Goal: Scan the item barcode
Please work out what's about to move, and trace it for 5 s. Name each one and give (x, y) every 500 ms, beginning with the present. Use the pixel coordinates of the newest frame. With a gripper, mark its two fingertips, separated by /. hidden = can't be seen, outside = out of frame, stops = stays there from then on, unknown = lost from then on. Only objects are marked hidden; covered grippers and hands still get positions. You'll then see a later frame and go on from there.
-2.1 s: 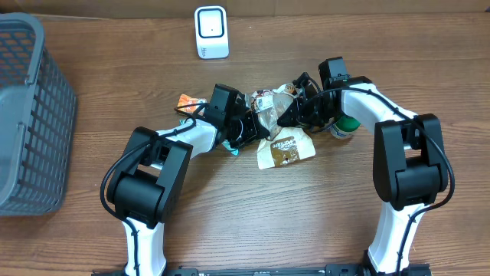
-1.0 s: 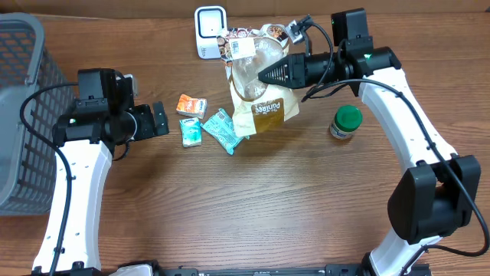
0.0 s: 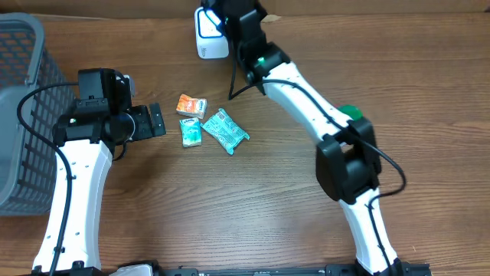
brown and cream snack pouch: (247, 8) (237, 20) (238, 25) (271, 32) (322, 107) (352, 132) (364, 131) stops
jar with green lid: (345, 123) (345, 123) (345, 123) (345, 123) (347, 123) (368, 125) (399, 127) stops
robot's left gripper: (120, 127)/(159, 118) (120, 127)/(159, 118) (120, 127)/(159, 118) (120, 127)/(159, 118) (120, 127)/(160, 118) (120, 127)/(160, 118) (120, 127)/(160, 118) (97, 142)/(140, 136) (115, 140)/(156, 140) (136, 133)/(174, 136) (137, 132)/(175, 136)
robot's right gripper: outside (237, 24)/(237, 24) (240, 27)/(240, 27) (265, 21)/(265, 21) (321, 104)/(321, 104) (355, 125)/(355, 125) (350, 116)/(383, 120) (284, 83)/(314, 91) (237, 132)/(259, 140) (233, 132)/(245, 139) (233, 128)/(238, 131)

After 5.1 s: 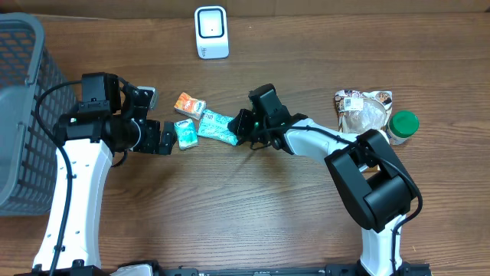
large teal packet: (219, 127) (254, 121) (270, 104) (252, 36) (244, 2) (237, 6) (226, 19) (217, 26) (231, 17) (273, 83) (304, 119)
robot's right gripper: (232, 128)/(235, 129) (267, 116)/(268, 116) (287, 101)/(287, 101) (279, 57)/(279, 57) outside (233, 1)/(233, 1) (226, 19)/(226, 19) (215, 28)/(215, 28) (235, 16)/(236, 16) (288, 82)/(288, 82) (312, 116)/(337, 120)

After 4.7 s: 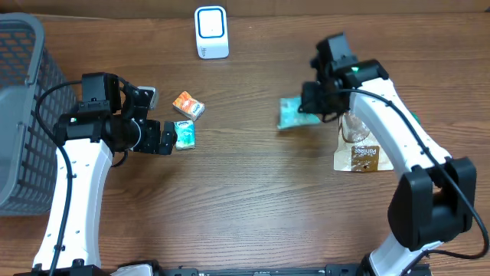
large teal packet: (299, 113) (307, 124) (311, 129) stops
small teal tissue pack: (185, 134) (185, 134) (185, 134) (185, 134) (185, 134) (219, 138) (241, 138) stops
robot's right gripper: (309, 107)/(310, 107) (305, 110)/(339, 115) (240, 93)/(258, 96) (190, 133)/(202, 134) (190, 139)/(198, 140) (230, 141)/(230, 141) (247, 142)/(257, 138) (250, 142)/(261, 142) (255, 143)/(263, 142) (256, 139)/(266, 138) (256, 139)/(266, 139)

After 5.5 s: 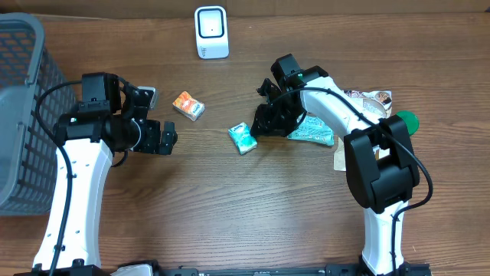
small teal tissue pack: (242, 138) (243, 139) (246, 126) (272, 100) (279, 96) (262, 82) hidden (214, 29) (216, 28) (233, 24) (264, 46)
robot's right gripper: (254, 135)/(264, 134) (248, 145)/(258, 145) (255, 140)/(255, 140) (285, 110)/(285, 110) (287, 109)/(287, 109) (274, 105)/(275, 105) outside (225, 29)/(225, 29) (229, 31)/(229, 31) (241, 24)/(241, 24) (310, 103)/(310, 103)

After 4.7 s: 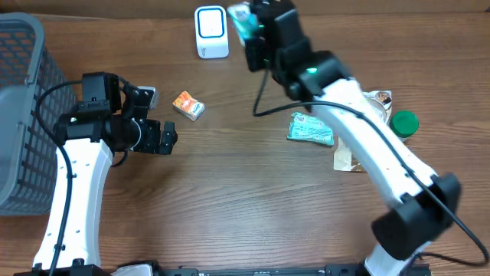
small teal tissue pack: (243, 21) (277, 62) (311, 102) (325, 118) (325, 118) (325, 118) (325, 118) (325, 118) (325, 118) (325, 118) hidden
small orange tissue pack: (188, 106) (188, 106) (188, 106) (188, 106) (188, 106) (197, 110) (213, 118) (228, 125) (241, 131) hidden hidden
robot's right gripper: (259, 41)/(259, 41) (328, 116)/(328, 116) (302, 90)/(336, 102) (221, 82)/(252, 83) (195, 96)/(213, 93) (195, 106)/(203, 104) (201, 112)/(201, 112) (246, 130)/(251, 129) (225, 127)/(240, 124) (232, 142)/(247, 140) (263, 114)/(277, 110)

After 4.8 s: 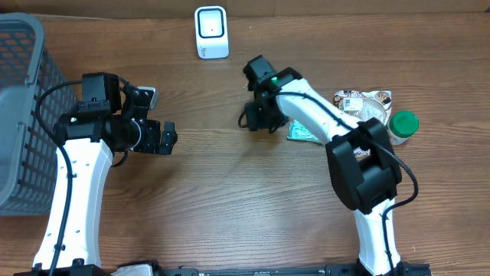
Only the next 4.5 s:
small orange tissue pack: hidden (270, 104) (263, 110) (250, 124) (237, 138) (232, 123) (232, 123) (238, 99) (245, 74) (252, 50)
robot's right gripper: (252, 127)/(267, 124) (266, 83)/(282, 80) (261, 100)/(276, 99) (233, 126)/(246, 121) (249, 145)/(251, 145) (253, 120)/(254, 120) (241, 118)/(255, 117) (241, 130)/(242, 130) (260, 73)/(260, 73) (257, 71)/(257, 71)

